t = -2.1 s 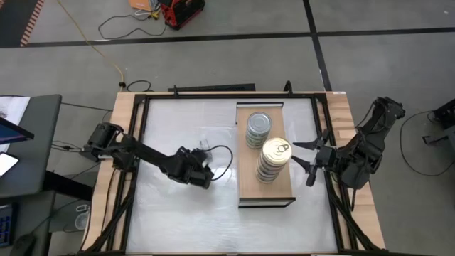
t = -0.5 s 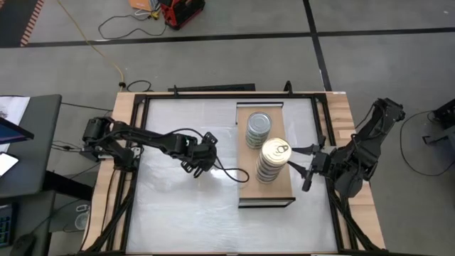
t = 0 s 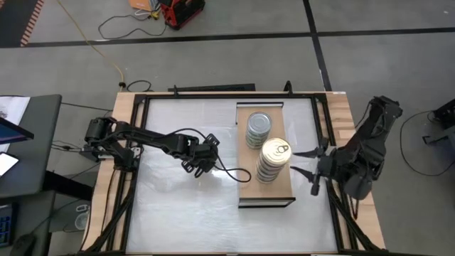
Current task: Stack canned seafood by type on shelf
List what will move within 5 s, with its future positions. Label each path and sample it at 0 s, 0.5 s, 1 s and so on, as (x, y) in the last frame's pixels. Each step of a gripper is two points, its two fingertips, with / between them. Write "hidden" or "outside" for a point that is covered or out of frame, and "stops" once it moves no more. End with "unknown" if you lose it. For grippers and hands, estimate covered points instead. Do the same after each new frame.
small silver seafood can: hidden hidden hidden hidden (197, 153) (197, 153) (199, 153) (200, 151) (206, 143) (218, 133) (232, 123)
robot's left gripper: (213, 149)/(205, 157) (209, 151)/(203, 156) (206, 151)/(201, 159) (194, 159)/(192, 167) (189, 146)/(191, 155) (192, 139)/(194, 156) (199, 142)/(198, 157) (199, 150)/(198, 155) (206, 138)/(206, 145) (217, 136)/(218, 140) (236, 119)/(237, 123)
robot's right gripper: (290, 165)/(293, 152) (301, 166)/(303, 153) (301, 168)/(302, 154) (300, 168)/(301, 155) (297, 162)/(299, 149) (297, 162)/(299, 150) (296, 166)/(298, 153) (296, 166)/(298, 153) (296, 165)/(299, 153) (294, 161)/(298, 148) (293, 157)/(297, 145)

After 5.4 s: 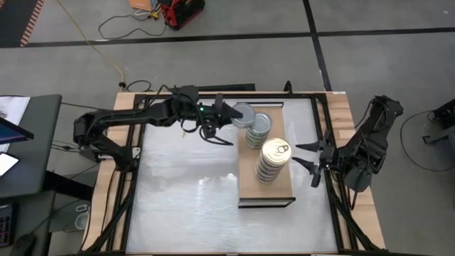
small silver seafood can: (242, 115) (242, 118) (250, 116) (254, 114) (256, 117) stops
robot's left gripper: (243, 116)/(241, 120) (239, 117)/(238, 121) (250, 114)/(249, 118) (254, 114)/(253, 119) (255, 117)/(254, 121) stops
robot's right gripper: (293, 157)/(297, 145) (293, 155)/(297, 143) (291, 153)/(295, 141) (290, 153)/(295, 141) (289, 155)/(294, 143) (295, 140)/(301, 129) (297, 112)/(302, 101) (273, 107)/(276, 97) (261, 112)/(262, 102) (262, 117)/(263, 107) (264, 121)/(265, 112)

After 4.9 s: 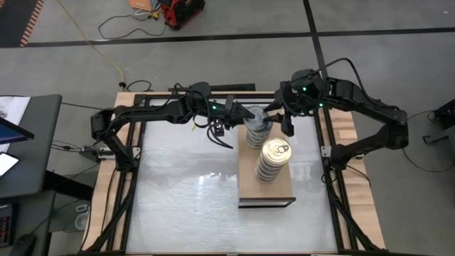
robot's left gripper: (255, 118)/(253, 123) (255, 117)/(253, 122) (250, 115)/(249, 119) (247, 114)/(245, 119) (247, 114)/(245, 121) (245, 106)/(244, 115) (244, 103)/(243, 114) (236, 107)/(234, 121) (224, 123)/(224, 132) (222, 132)/(222, 139) (207, 140)/(206, 148)
robot's right gripper: (264, 121)/(264, 112) (267, 120)/(267, 111) (267, 121)/(267, 111) (267, 120)/(268, 111) (269, 119)/(269, 110) (271, 121)/(272, 112) (273, 119)/(274, 110) (287, 115)/(288, 105) (304, 123)/(304, 114) (315, 133)/(313, 123) (310, 138)/(308, 129)

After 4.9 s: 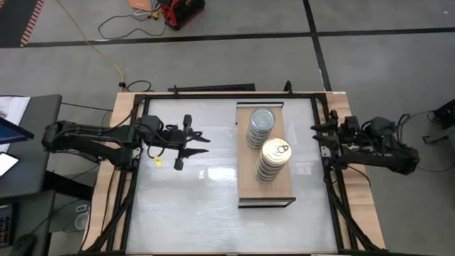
robot's left gripper: (211, 141)/(210, 149) (192, 137)/(191, 144) (187, 138)/(187, 144) (186, 144)/(184, 150) (185, 151)/(184, 157) (184, 156)/(184, 161) (183, 156)/(183, 161) (183, 154)/(183, 158) stops
robot's right gripper: (312, 137)/(310, 128) (310, 138)/(309, 128) (305, 140)/(304, 131) (295, 145)/(293, 138) (294, 146)/(293, 138) stops

